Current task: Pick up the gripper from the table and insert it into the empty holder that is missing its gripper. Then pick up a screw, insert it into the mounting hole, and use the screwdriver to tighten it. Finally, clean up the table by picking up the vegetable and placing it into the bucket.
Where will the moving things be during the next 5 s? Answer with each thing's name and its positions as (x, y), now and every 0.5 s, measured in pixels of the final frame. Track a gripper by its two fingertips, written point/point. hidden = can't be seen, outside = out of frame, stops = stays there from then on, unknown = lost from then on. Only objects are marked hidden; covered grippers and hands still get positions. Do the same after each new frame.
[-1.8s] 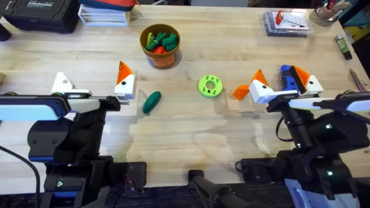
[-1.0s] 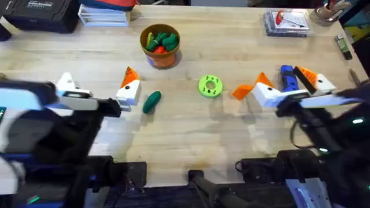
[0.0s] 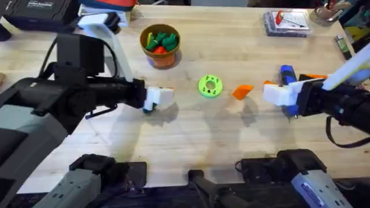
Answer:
orange gripper finger: (242, 91) (242, 91) (242, 91) (242, 91) (242, 91) (242, 91) (242, 91) (242, 91) (242, 91) (242, 91) (229, 84)
left gripper: (141, 84)/(173, 89) (145, 39)/(191, 59) (143, 14)/(198, 44) (131, 33)/(187, 62) (123, 62)/(178, 87) (125, 71)/(175, 91) (128, 72)/(177, 94) (141, 78)/(185, 110) (147, 81)/(188, 118) stops
right gripper: (265, 81)/(299, 75) (265, 81)/(300, 75) (265, 81)/(300, 75) (265, 81)/(300, 75) (265, 81)/(300, 75) (265, 81)/(300, 75) (265, 81)/(300, 75) (266, 79)/(302, 73) (247, 86)/(280, 72) (235, 92)/(258, 78) (223, 84)/(238, 76)

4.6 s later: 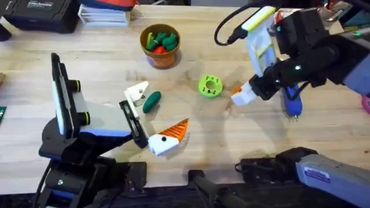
orange gripper finger: (242, 91) (226, 82) (209, 73) (183, 80) (163, 87) (158, 87) (158, 87) (154, 90) (147, 86) (142, 86) (142, 86)
left gripper: (148, 81)/(188, 118) (148, 81)/(188, 118) (148, 81)/(188, 118) (148, 81)/(188, 118) (147, 81)/(188, 118) (145, 80)/(187, 115) (145, 80)/(187, 115) (145, 80)/(187, 114) (138, 77)/(183, 106) stops
right gripper: (234, 92)/(254, 79) (221, 82)/(234, 75) (208, 71)/(214, 71) (184, 78)/(187, 83) (164, 84)/(168, 91) (159, 84)/(164, 90) (160, 84)/(164, 90) (156, 86)/(160, 92) (148, 83)/(153, 90) (140, 83)/(145, 90) (139, 83)/(144, 90)

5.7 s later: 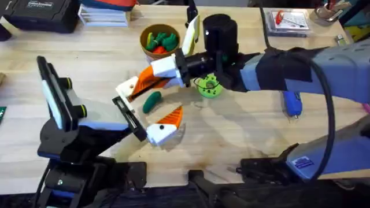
orange gripper finger: (142, 87) (148, 90) (151, 91) stops
small black screw: (209, 91) (209, 91) (209, 91) hidden hidden hidden hidden hidden hidden hidden (139, 90)
left gripper: (138, 76)/(182, 105) (166, 85)/(186, 113) (168, 88)/(187, 116) stops
right gripper: (136, 83)/(143, 91) (135, 81)/(151, 94) (142, 68)/(155, 79) (162, 77)/(175, 81) (182, 86)/(195, 84) (202, 95)/(214, 87) (207, 91)/(210, 90) (179, 78)/(182, 77) (153, 72)/(156, 72) (139, 88)/(141, 88) (138, 89)/(141, 89)

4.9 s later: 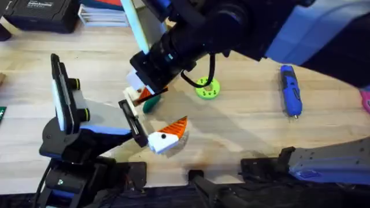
right gripper: (138, 89)/(140, 89) (138, 89)/(141, 89) (138, 90)/(141, 90) (138, 90)/(141, 90) (138, 90)/(141, 90) (139, 90)/(141, 90) (138, 91)/(141, 88) (135, 94)/(140, 82) (131, 96)/(139, 76) (146, 103)/(156, 77) (188, 115)/(200, 89)

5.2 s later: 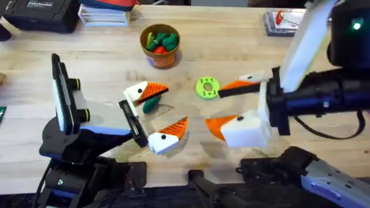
orange gripper finger: (151, 92) (161, 105) stops
small black screw: (140, 91) (147, 106) stops
blue electric screwdriver: hidden hidden (291, 91) (291, 91) (291, 91) (292, 89) (297, 85) (314, 54) (275, 37) (183, 37) (130, 40)
left gripper: (169, 89)/(188, 116) (177, 101)/(179, 103) stops
right gripper: (205, 120)/(218, 94) (210, 131)/(217, 94) (250, 73)/(266, 64) (279, 73)/(298, 66) (275, 84)/(300, 79) (277, 83)/(300, 78) (288, 72)/(298, 70) (309, 38)/(322, 34) (272, 13)/(285, 9) (174, 17)/(188, 6) (114, 41)/(128, 17)

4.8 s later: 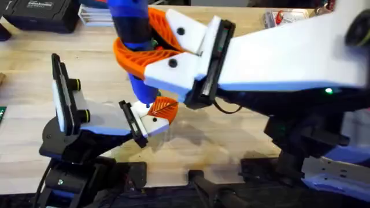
blue electric screwdriver: (134, 39) (125, 40) (128, 49) (124, 50) (122, 49) (122, 49) (123, 47) (125, 50) (125, 49) stops
right gripper: (117, 39)/(132, 14) (109, 44)/(122, 20) (112, 52)/(123, 27) (108, 53)/(119, 28) (106, 53)/(117, 27) (105, 52)/(116, 26) (107, 51)/(119, 23) (109, 53)/(120, 26) (108, 52)/(120, 25) stops

